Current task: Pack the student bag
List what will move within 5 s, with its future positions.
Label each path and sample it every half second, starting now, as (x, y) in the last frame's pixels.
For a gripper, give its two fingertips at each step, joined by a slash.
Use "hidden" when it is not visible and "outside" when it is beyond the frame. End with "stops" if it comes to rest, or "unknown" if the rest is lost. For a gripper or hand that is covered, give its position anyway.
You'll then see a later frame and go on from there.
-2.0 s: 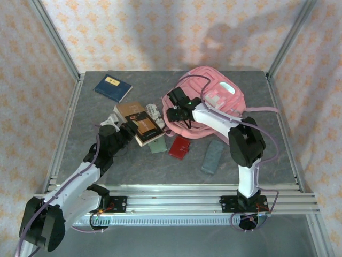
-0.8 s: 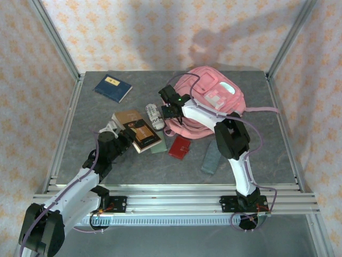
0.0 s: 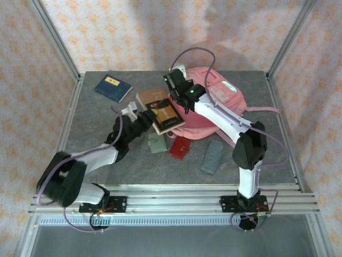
brown and black book: (160, 110) (183, 107) (195, 102) hidden hidden hidden hidden hidden hidden hidden hidden
blue book with yellow label: (113, 88) (113, 88) (113, 88) (113, 88) (113, 88) (113, 88) (113, 88) (113, 88) (113, 91) (114, 97) (114, 103)
robot's left gripper: (156, 112)/(157, 111) (178, 107)/(178, 106) (196, 98)/(196, 97) (205, 97)/(208, 92) (201, 105)/(205, 99) (207, 100)/(208, 98) (186, 115)/(189, 108) (168, 120)/(172, 115) (126, 106)/(137, 96) (120, 86)/(132, 78) (117, 100)/(127, 92)
robot's right gripper: (182, 86)/(182, 86) (186, 76)/(186, 76) (184, 75)/(184, 75) (180, 78)/(180, 78) (179, 80)/(179, 80) (179, 81)/(179, 81) (179, 84)/(179, 84) (172, 96)/(180, 96) (172, 106)/(181, 106) (178, 119)/(187, 120) (180, 122)/(189, 123)

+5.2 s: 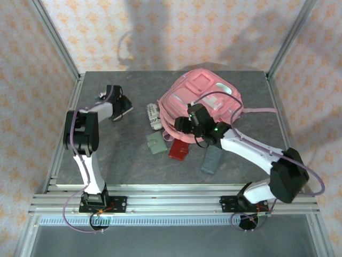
blue book with yellow label: (114, 105) (130, 129) (129, 135) (129, 135) (127, 135) (133, 131) (132, 131) (128, 134) (126, 130) (132, 120) (144, 115)
robot's left gripper: (116, 112)/(126, 104) (133, 139)/(142, 132) (120, 141)/(130, 131) (116, 150)/(127, 140) (119, 147)/(126, 140) (129, 141)/(134, 137) (129, 142)/(132, 139) (127, 140)/(131, 136) (129, 138)/(130, 137) (133, 124)/(133, 124) (145, 120)/(145, 120)
robot's right gripper: (177, 122)/(186, 123) (155, 114)/(162, 115) (140, 118)/(146, 117) (140, 128)/(141, 128) (138, 130)/(138, 130) (141, 124)/(141, 124) (141, 124)/(141, 124) (139, 128)/(139, 128) (135, 133)/(138, 133) (154, 107)/(162, 108) (155, 110)/(160, 111)

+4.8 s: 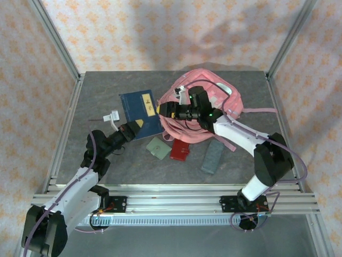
blue book with yellow label: (141, 115) (149, 116) (155, 119) (159, 113) (159, 109) (161, 111) (167, 123) (168, 124) (170, 107) (164, 95) (158, 99)
robot's left gripper: (142, 121)/(142, 121) (149, 122)/(149, 122) (155, 126)/(155, 126) (151, 121)/(152, 120) (157, 120)/(157, 120) (156, 120)/(157, 120) (161, 131)/(162, 131) (162, 133)/(163, 133) (149, 114)/(155, 115) (152, 116)/(153, 117) (151, 108)/(151, 109)
robot's right gripper: (158, 110)/(164, 111) (155, 108)/(159, 109) (160, 107)/(160, 107) (166, 98)/(166, 99) (168, 99)/(168, 100) (184, 97)/(190, 97) (179, 108)/(184, 105) (180, 110)/(182, 109) (181, 99)/(181, 99) (181, 93)/(181, 94) (176, 100)/(176, 101)

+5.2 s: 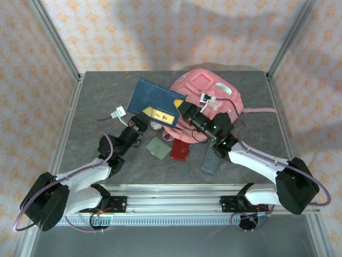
blue book with yellow label: (157, 102) (135, 112) (136, 124) (141, 129) (155, 125) (172, 117) (192, 109) hidden hidden hidden hidden
robot's left gripper: (151, 108)/(151, 108) (132, 116)/(132, 116) (133, 126)/(133, 126) (136, 131)/(137, 130) (147, 132)/(147, 131) (168, 116)/(168, 116) (187, 108)/(187, 108) (199, 102)/(200, 100) (191, 116)/(194, 108) (173, 125)/(175, 119) (159, 137)/(166, 131)
robot's right gripper: (176, 102)/(176, 102) (179, 100)/(189, 102) (177, 113)/(188, 111) (183, 113)/(183, 113) (189, 89)/(189, 89) (190, 87)/(190, 87) (193, 83)/(193, 83) (192, 84)/(192, 84) (193, 87)/(193, 87) (189, 92)/(189, 92) (180, 107)/(189, 107)

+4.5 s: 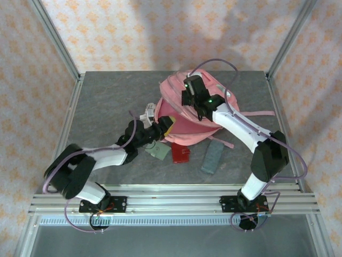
pink backpack: (195, 107) (195, 107) (195, 108) (195, 107) (194, 106) (193, 103) (192, 102) (193, 103) (192, 106) (188, 108) (195, 103)
white newsprint-patterned case: (150, 116) (150, 116) (150, 116) (149, 116) (147, 116) (143, 115) stops
red wallet: (180, 152) (180, 152) (180, 153) (180, 153) (180, 153) (180, 153) (180, 153) (180, 153) (182, 155) (189, 163) (189, 163)
robot's left gripper: (172, 125)/(175, 119) (159, 137)/(166, 131) (163, 142)/(170, 139) (167, 126)/(167, 126) (166, 120)/(166, 120) (165, 103)/(165, 103) (155, 85)/(167, 82) (157, 90)/(167, 87) (160, 97)/(160, 97) (168, 119)/(168, 119) (194, 114)/(194, 113)
robot's right gripper: (189, 92)/(189, 92) (181, 107)/(190, 107) (234, 120)/(243, 127) (228, 120)/(230, 123) (226, 116)/(226, 116) (217, 119)/(217, 119) (218, 118)/(218, 118) (218, 119)/(218, 119) (218, 111)/(218, 111) (206, 92)/(206, 93) (189, 82)/(195, 86)

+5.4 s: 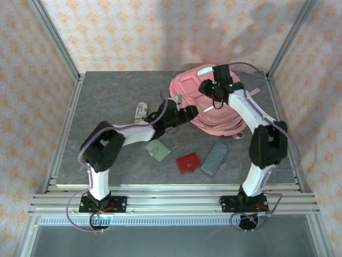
pink backpack: (209, 100) (210, 99) (210, 99) (203, 100) (200, 96) (200, 96) (201, 96) (201, 96) (199, 98) (196, 98) (192, 98)
robot's left gripper: (190, 114)/(197, 110) (174, 106)/(184, 99) (179, 103)/(179, 103) (172, 101)/(172, 101) (176, 109)/(176, 109) (180, 100)/(180, 100) (182, 100)/(182, 100) (182, 100)/(182, 100) (175, 106)/(175, 106) (167, 103)/(167, 103) (158, 109)/(167, 104)
robot's right gripper: (202, 89)/(210, 93) (207, 110)/(214, 114) (207, 117)/(212, 120) (186, 135)/(189, 136) (196, 118)/(201, 120) (192, 128)/(198, 129) (187, 114)/(194, 115) (192, 110)/(192, 110) (202, 126)/(202, 126) (210, 134)/(210, 134) (187, 136)/(187, 136)

